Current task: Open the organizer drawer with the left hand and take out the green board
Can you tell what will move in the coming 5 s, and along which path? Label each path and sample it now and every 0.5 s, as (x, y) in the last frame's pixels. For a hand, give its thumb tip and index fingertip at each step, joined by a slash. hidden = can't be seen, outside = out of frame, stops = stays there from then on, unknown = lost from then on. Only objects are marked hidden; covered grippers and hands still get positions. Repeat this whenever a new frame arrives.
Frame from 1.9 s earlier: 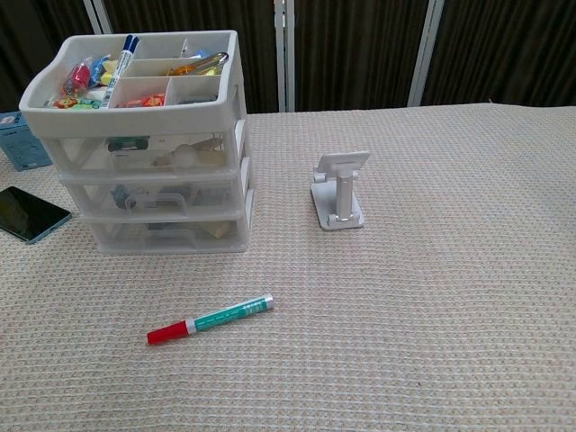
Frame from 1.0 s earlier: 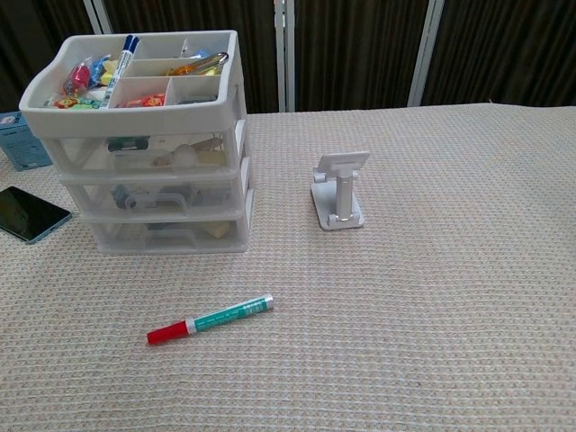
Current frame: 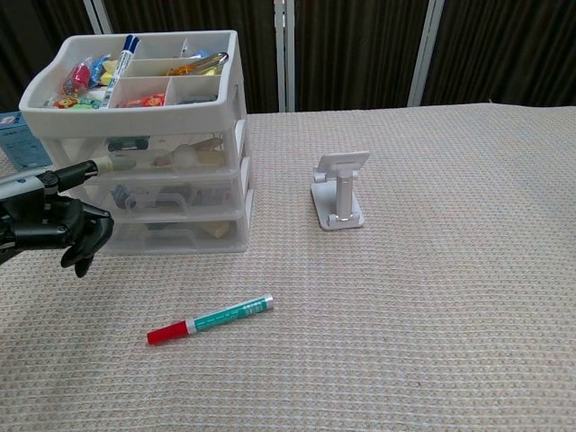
clear plastic drawer: (147, 144) (148, 143) (150, 142) (149, 143) (145, 148) (140, 154) (138, 157) (138, 157) (138, 157) (138, 162) (131, 184)
green circuit board: (128, 139) (130, 137) (132, 136) (131, 139) (126, 144) (121, 149) (119, 151) (119, 151) (119, 151) (117, 157) (105, 179)
left robot hand: (80, 272)/(134, 164) (108, 267)/(160, 163) (126, 267)/(177, 164) (130, 272)/(182, 167) (123, 279)/(177, 173) (100, 290)/(158, 178) (56, 280)/(116, 157) (4, 239)/(68, 114) (0, 243)/(53, 136) (0, 241)/(69, 169) (0, 236)/(50, 203)

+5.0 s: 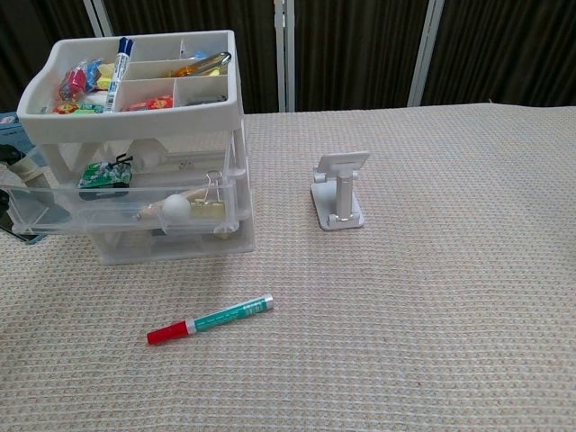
clear plastic drawer: (131, 184) (122, 198) (131, 197) (130, 201) (130, 206) stops
green circuit board: (105, 179) (98, 192) (104, 193) (104, 198) (105, 203) stops
left robot hand: (0, 236)/(50, 203) (0, 247)/(38, 220) (0, 241)/(52, 224) (0, 247)/(54, 231) (0, 229)/(51, 165) (0, 189)/(22, 116) outside (36, 129)/(79, 61) (61, 156)/(99, 99) (68, 188)/(105, 139) (66, 213)/(106, 168)

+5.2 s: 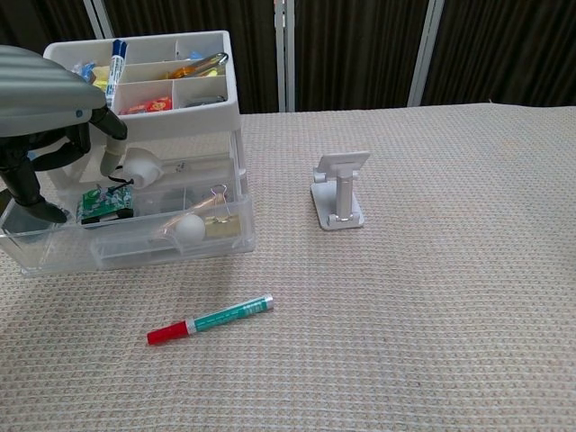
green circuit board: (105, 204) (105, 204) (106, 205) (106, 207) (108, 208) (111, 213) (112, 205) (103, 175) (52, 144) (0, 133) hidden
left robot hand: (64, 219)/(105, 174) (72, 223)/(117, 182) (82, 210)/(120, 185) (81, 208)/(110, 187) (86, 213)/(113, 192) (93, 215)/(111, 198) (93, 203)/(107, 189) (82, 171)/(95, 155) (64, 145)/(76, 129) outside outside

